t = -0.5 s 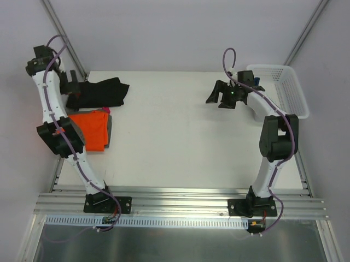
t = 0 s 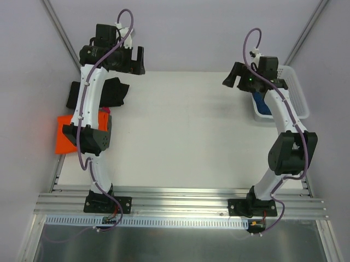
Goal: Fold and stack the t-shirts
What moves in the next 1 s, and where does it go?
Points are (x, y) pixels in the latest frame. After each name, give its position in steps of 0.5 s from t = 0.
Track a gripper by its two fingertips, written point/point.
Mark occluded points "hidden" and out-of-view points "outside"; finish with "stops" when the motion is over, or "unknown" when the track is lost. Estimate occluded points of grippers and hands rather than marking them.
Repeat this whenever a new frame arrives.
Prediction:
robot's left gripper: (126, 69)/(145, 72) (155, 64)/(171, 70) (149, 75)/(164, 78)
robot's right gripper: (224, 83)/(239, 87) (244, 85)/(261, 84) (245, 96)/(263, 93)

